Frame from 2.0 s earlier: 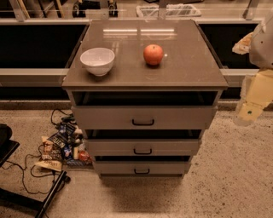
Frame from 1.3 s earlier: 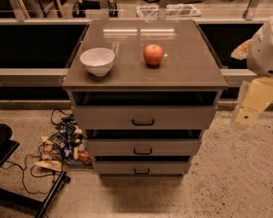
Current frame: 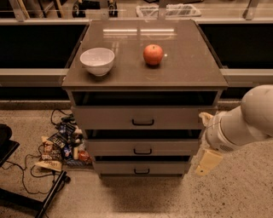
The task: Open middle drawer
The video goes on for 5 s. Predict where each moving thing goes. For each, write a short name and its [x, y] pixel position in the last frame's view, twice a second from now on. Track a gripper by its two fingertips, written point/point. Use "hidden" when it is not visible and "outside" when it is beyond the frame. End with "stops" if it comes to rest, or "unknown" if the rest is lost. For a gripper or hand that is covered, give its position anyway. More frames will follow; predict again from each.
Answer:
robot gripper: [200, 115]/[199, 174] [193, 118]/[192, 175] [175, 125]/[175, 176] [167, 130]/[168, 178] [165, 131]/[165, 178] [164, 136]/[164, 181] [165, 139]/[166, 182] [164, 137]/[166, 177] [163, 137]/[164, 174] [162, 139]/[162, 171] [161, 144]/[162, 163]

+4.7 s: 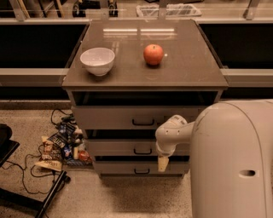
gray drawer with black handle: [143, 144] [143, 146] [143, 147] [143, 147] [143, 147] [143, 148] [143, 148] [143, 152] stops
robot gripper: [161, 140]/[161, 171] [162, 146]/[162, 160] [162, 148]/[162, 156] [162, 146]/[162, 162] [162, 142]/[162, 170] [162, 141]/[162, 173] [162, 149]/[163, 167] [164, 156]/[164, 163] [163, 150]/[164, 174] [163, 148]/[163, 182] [163, 163]/[164, 184]

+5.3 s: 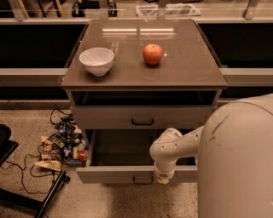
gray drawer with black handle: [142, 158] [143, 162] [143, 162] [143, 162] [143, 167] [143, 172] [143, 174] stops
robot gripper: [162, 172]/[163, 182] [162, 170]/[162, 188] [160, 158]/[160, 202] [164, 172]/[163, 211] [166, 189]/[165, 211] [167, 198]/[168, 208] [168, 200]/[168, 213] [168, 204]/[168, 213] [168, 205]/[168, 215] stops

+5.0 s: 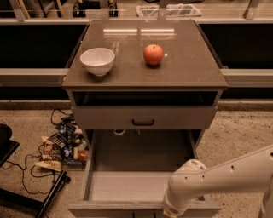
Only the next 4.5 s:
robot gripper: [168, 206]/[169, 216] [168, 206]/[169, 216] [168, 206]/[169, 216] [168, 206]/[169, 216] [168, 202]/[168, 216] [168, 194]/[167, 216] [168, 184]/[166, 216] [177, 171]/[176, 216] [190, 135]/[192, 191] [199, 108]/[204, 169]

